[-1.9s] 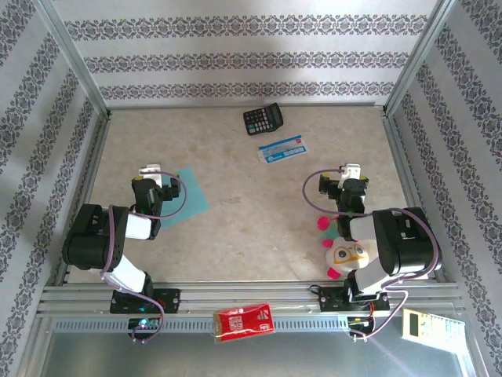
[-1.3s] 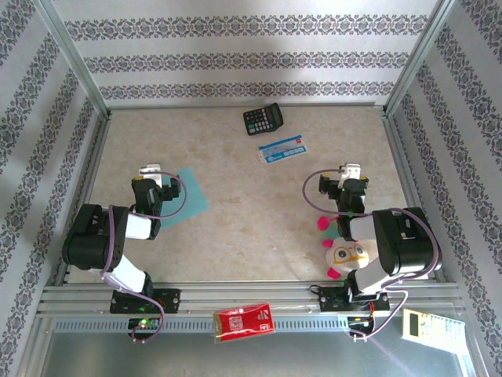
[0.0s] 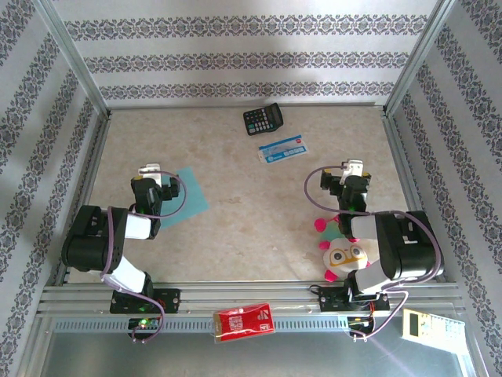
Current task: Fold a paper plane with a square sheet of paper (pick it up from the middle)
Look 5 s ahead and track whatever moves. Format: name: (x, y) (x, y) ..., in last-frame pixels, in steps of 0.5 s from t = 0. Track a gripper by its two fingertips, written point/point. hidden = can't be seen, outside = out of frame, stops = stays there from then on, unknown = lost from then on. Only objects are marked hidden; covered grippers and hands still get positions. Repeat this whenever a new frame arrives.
light blue square paper sheet: (174, 199) (174, 199) (174, 199) (174, 199) (175, 198) (208, 200) (217, 201) (217, 201) (217, 201) (217, 200) (233, 196)
robot's left gripper: (144, 177)/(171, 175) (133, 166)/(161, 158) (154, 196)/(181, 187) (159, 199)/(184, 190) (160, 200)/(184, 190) (195, 201)/(221, 198) (203, 199)/(229, 198) (204, 201)/(230, 199) (204, 201)/(229, 200) (205, 201)/(228, 199) (217, 200)/(231, 199)
robot's right gripper: (330, 170)/(357, 173) (346, 159)/(374, 170) (274, 181)/(301, 177) (277, 188)/(303, 183) (273, 187)/(299, 183) (278, 186)/(304, 184) stops

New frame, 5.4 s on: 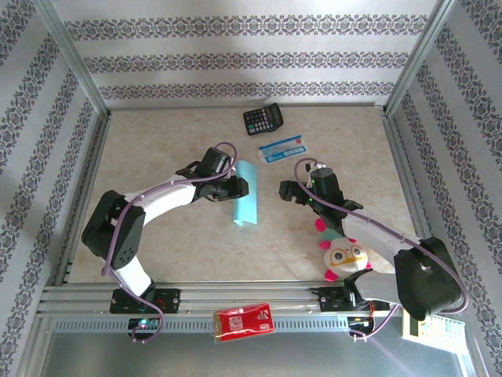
light blue square paper sheet: (246, 192) (251, 211) (245, 219) (242, 218) (239, 217) stops
robot's left gripper: (240, 193)/(247, 192) (246, 210)/(252, 208) (237, 219)/(246, 217) (234, 217)/(245, 216) (231, 216)/(239, 215) stops
robot's right gripper: (285, 185)/(309, 187) (290, 184)/(315, 187) (289, 185)/(313, 188) (288, 188)/(312, 190) (287, 189)/(311, 191) (286, 188)/(310, 191) (286, 188)/(310, 190) (285, 187)/(309, 190) (285, 187)/(309, 189) (283, 187)/(307, 189) (284, 187)/(287, 187)

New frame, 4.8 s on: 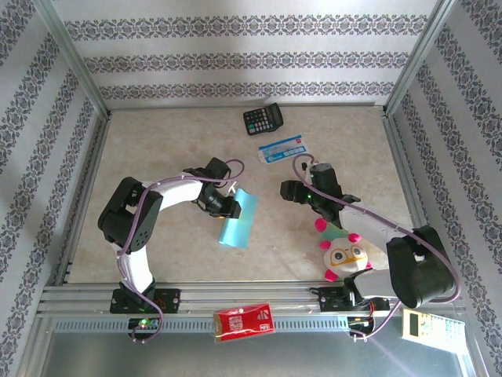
robot's left gripper: (230, 217)/(237, 218) (230, 217)/(237, 218) (230, 217)/(237, 218) (230, 217)/(237, 218) (230, 217)/(237, 218) (230, 217)/(237, 218) (230, 217)/(238, 218) (218, 205)/(233, 206) (237, 208)/(240, 208) (235, 215)/(238, 215) (229, 215)/(233, 215)
robot's right gripper: (283, 187)/(300, 188) (267, 197)/(267, 197) (246, 214)/(246, 214) (243, 215)/(243, 215) (243, 217)/(243, 217) stops

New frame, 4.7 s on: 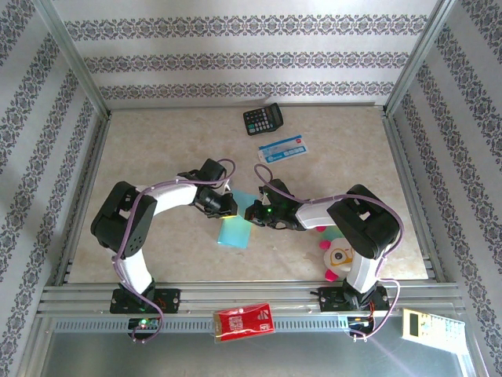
robot's left gripper: (233, 215)/(236, 215) (229, 215)/(232, 215) (231, 214)/(235, 213) (225, 222)/(228, 221) (229, 225)/(232, 224) (223, 234)/(226, 232) (221, 238)/(225, 237) (224, 221)/(227, 220) (235, 202)/(237, 201) (234, 202)/(237, 200) (235, 195)/(239, 194)

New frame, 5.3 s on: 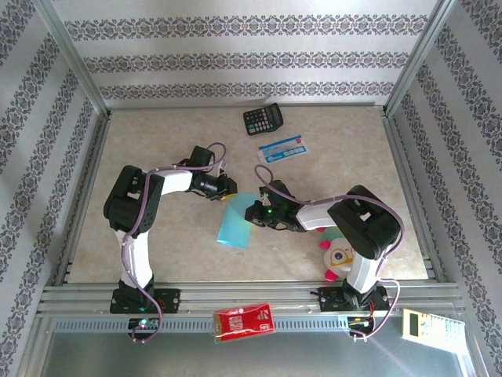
robot's left gripper: (234, 195)/(238, 193) (234, 193)/(238, 191) (227, 193)/(232, 191) (230, 216)/(233, 215) (222, 227)/(225, 226) (223, 230)/(226, 228) (215, 236)/(218, 234) (228, 210)/(230, 209) (226, 213)/(229, 212) (225, 217)/(228, 216) (226, 226)/(227, 225)

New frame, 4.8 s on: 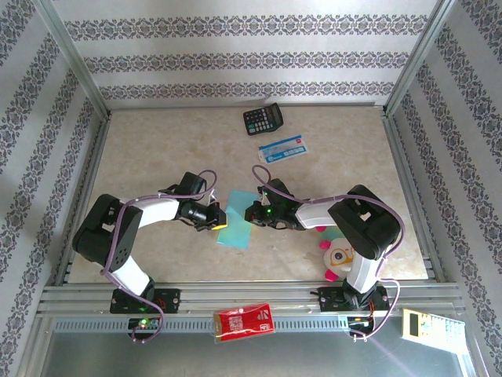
robot's left gripper: (226, 225)/(228, 224) (225, 228)/(226, 228) (224, 229)/(224, 229) (223, 235)/(224, 234) stops
robot's right gripper: (247, 218)/(247, 218) (247, 218)/(247, 218) (247, 218)/(247, 218) (245, 214)/(250, 216) (225, 215)/(225, 215) (222, 217)/(222, 217) (225, 213)/(225, 213) (228, 205)/(228, 205) (229, 203)/(229, 203) (230, 199)/(230, 199) (238, 188)/(238, 188)

